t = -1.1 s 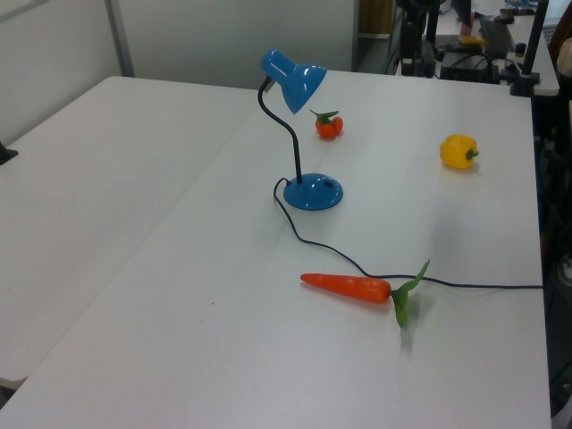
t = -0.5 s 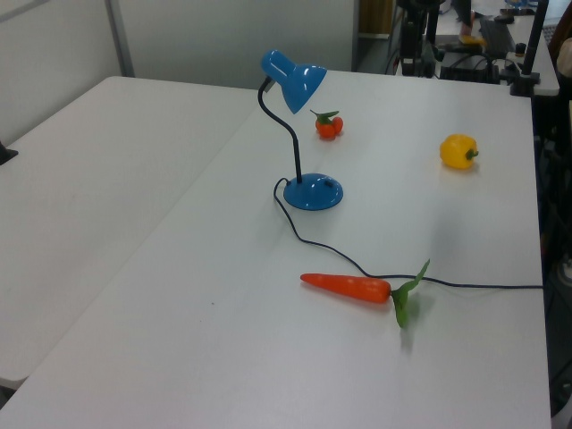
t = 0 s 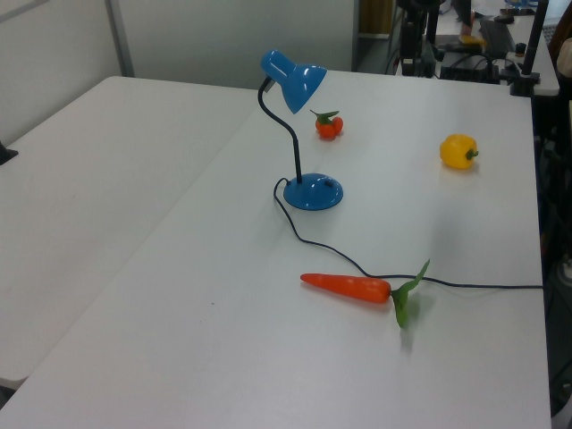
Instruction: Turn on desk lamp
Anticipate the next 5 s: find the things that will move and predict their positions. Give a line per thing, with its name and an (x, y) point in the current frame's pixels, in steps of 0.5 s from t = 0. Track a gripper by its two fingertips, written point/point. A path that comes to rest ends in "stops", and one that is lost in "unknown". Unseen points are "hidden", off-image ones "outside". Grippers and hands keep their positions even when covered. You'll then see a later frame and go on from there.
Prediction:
gripper: (415, 55)/(408, 74) (415, 55)/(408, 74) (414, 60)/(408, 76) (411, 73)/(410, 73) (408, 87)/(408, 87) (393, 123)/(393, 124) (374, 155)/(374, 156) (344, 179)/(344, 180) (332, 177)/(332, 177) (329, 179)/(329, 179) (327, 179)/(327, 179)

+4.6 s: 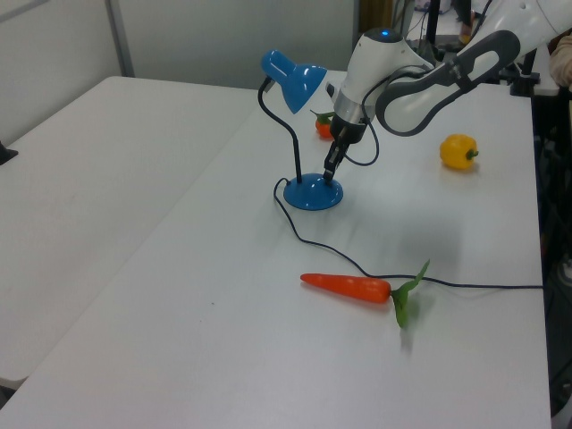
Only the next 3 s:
gripper: (328, 179)/(328, 179) (327, 179)/(327, 179) (325, 180)/(325, 180) (324, 181)/(324, 181) (321, 177)/(321, 177) (341, 168)/(341, 169) (372, 146)/(372, 147)

